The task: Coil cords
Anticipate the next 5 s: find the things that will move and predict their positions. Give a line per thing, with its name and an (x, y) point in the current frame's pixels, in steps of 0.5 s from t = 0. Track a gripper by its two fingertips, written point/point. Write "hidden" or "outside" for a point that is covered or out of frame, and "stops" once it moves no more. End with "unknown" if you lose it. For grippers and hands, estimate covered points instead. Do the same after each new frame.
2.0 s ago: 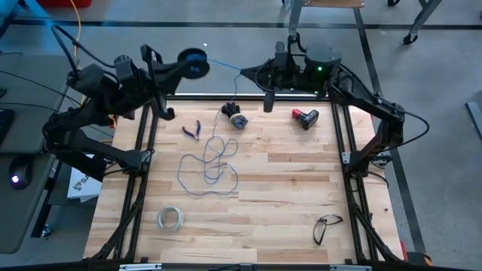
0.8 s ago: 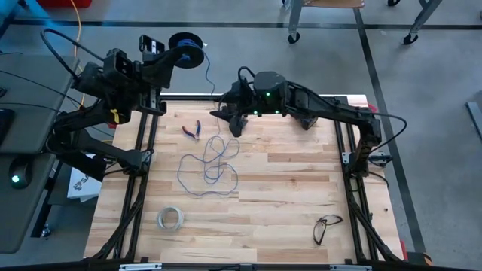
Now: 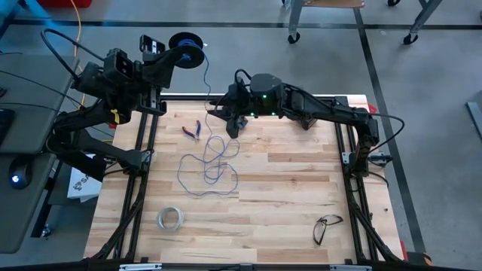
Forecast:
black spool: (186, 50) (186, 50) (187, 50) (189, 51) (210, 66) (199, 59) (189, 45) (188, 45) (191, 48) (197, 51) (198, 51)
robot's left gripper: (176, 51)/(176, 51) (176, 51)/(176, 51) (176, 51)/(176, 51) (179, 50)/(179, 50) (202, 57)/(202, 57) (190, 51)/(190, 51) (181, 40)/(181, 40) (179, 44)/(179, 44) (181, 45)/(181, 45) (188, 48)/(188, 48) (187, 48)/(187, 48)
robot's right gripper: (208, 112)/(209, 104) (206, 117)/(207, 110) (204, 112)/(205, 109) (205, 113)/(205, 113) (194, 117)/(194, 117) (197, 123)/(197, 123) (204, 139)/(204, 138) (208, 126)/(210, 116) (208, 101)/(211, 92) (208, 104)/(210, 96) (205, 107)/(207, 99)

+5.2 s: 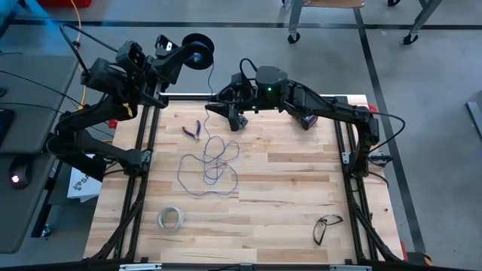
black spool: (198, 51) (202, 56) (213, 76) (218, 91) (217, 101) (216, 110) (212, 115) (203, 104) (196, 63) (197, 54) (186, 48)
robot's left gripper: (187, 48)/(187, 48) (189, 48)/(189, 48) (205, 62)/(205, 62) (215, 77)/(215, 77) (213, 73)/(213, 73) (216, 93)/(216, 93) (211, 110)/(211, 110) (201, 97)/(201, 97) (190, 62)/(190, 62) (188, 53)/(188, 53) (178, 48)/(178, 48)
robot's right gripper: (205, 108)/(207, 101) (205, 106)/(205, 106) (198, 110)/(198, 110) (199, 103)/(199, 103) (199, 107)/(199, 107) (200, 99)/(200, 99) (206, 77)/(206, 77) (222, 61)/(222, 61) (226, 77)/(226, 77) (223, 90)/(225, 84) (222, 109)/(223, 101)

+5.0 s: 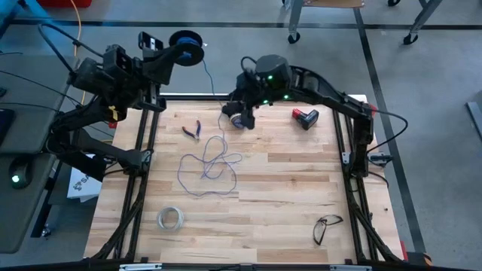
black spool: (186, 48) (192, 52) (198, 54) (202, 55) (202, 59) (197, 71) (191, 82) (173, 87) (166, 76) (178, 50) (199, 55)
robot's left gripper: (178, 48)/(178, 48) (184, 51)/(184, 51) (189, 53)/(189, 53) (188, 52)/(188, 52) (205, 59)/(205, 59) (190, 60)/(190, 60) (186, 74)/(186, 74) (156, 72)/(156, 72) (162, 75)/(162, 75) (160, 34)/(160, 34) (208, 43)/(208, 43)
robot's right gripper: (222, 109)/(223, 101) (224, 111)/(224, 103) (221, 108)/(222, 100) (222, 103)/(222, 103) (204, 116)/(204, 116) (197, 121)/(197, 121) (202, 114)/(202, 114) (209, 115)/(209, 115) (218, 105)/(218, 105) (218, 109)/(218, 109) (202, 118)/(202, 118)

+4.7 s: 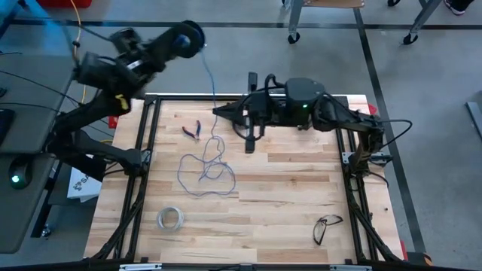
black spool: (188, 40) (206, 65) (216, 79) (211, 86) (205, 81) (203, 68) (197, 49) (197, 41) (195, 54) (194, 61) (194, 60)
robot's left gripper: (175, 29)/(175, 29) (213, 54)/(213, 54) (205, 62)/(205, 62) (202, 63)/(202, 63) (205, 79)/(205, 79) (197, 57)/(197, 57) (185, 34)/(185, 34) (188, 32)/(188, 32) (185, 44)/(185, 44) (184, 55)/(184, 55) (182, 53)/(182, 53)
robot's right gripper: (214, 112)/(214, 112) (201, 108)/(201, 108) (201, 97)/(201, 97) (204, 103)/(204, 103) (220, 105)/(220, 105) (228, 116)/(228, 116) (230, 120)/(230, 120) (230, 120)/(230, 119) (223, 112)/(226, 99) (218, 117)/(217, 103) (220, 117)/(217, 104)

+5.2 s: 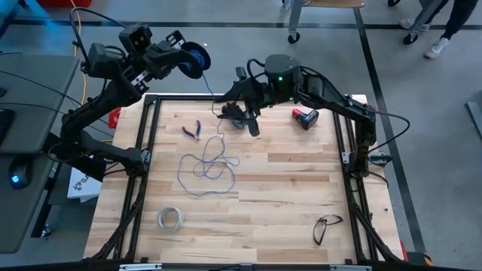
black spool: (194, 60) (194, 58) (194, 56) (200, 61) (214, 75) (220, 84) (219, 91) (214, 101) (211, 105) (210, 92) (209, 81)
robot's left gripper: (182, 53)/(182, 53) (182, 51)/(182, 51) (182, 49)/(182, 49) (188, 48)/(188, 48) (207, 60)/(207, 60) (212, 73)/(212, 73) (215, 74)/(215, 74) (211, 86)/(211, 86) (208, 95)/(208, 95) (205, 77)/(205, 77) (200, 69)/(200, 69)
robot's right gripper: (218, 118)/(215, 105) (213, 116)/(211, 105) (213, 115)/(212, 110) (203, 110)/(203, 110) (198, 100)/(198, 100) (198, 95)/(198, 95) (201, 96)/(201, 96) (208, 96)/(208, 96) (214, 91)/(214, 91) (216, 89)/(216, 89) (213, 84)/(213, 84)

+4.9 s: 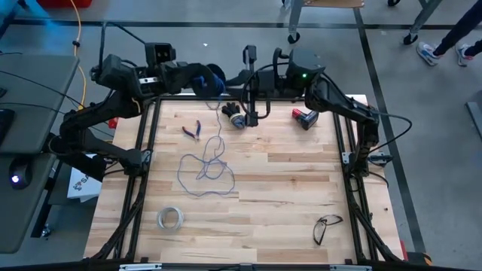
black spool: (209, 81) (213, 82) (217, 82) (226, 94) (225, 100) (212, 88) (197, 61) (189, 53) stops
robot's left gripper: (199, 67)/(199, 67) (206, 76)/(206, 76) (210, 70)/(210, 70) (219, 76)/(219, 76) (223, 95)/(223, 95) (208, 82)/(208, 82) (187, 56)/(187, 56) (178, 50)/(178, 50) stops
robot's right gripper: (213, 89)/(213, 89) (214, 78)/(214, 78) (213, 82)/(213, 82) (214, 77)/(214, 77) (227, 60)/(227, 60) (240, 60)/(240, 60) (236, 67)/(236, 67) (222, 91)/(222, 82) (214, 108)/(214, 98) (212, 103)/(213, 93) (212, 101)/(213, 95)

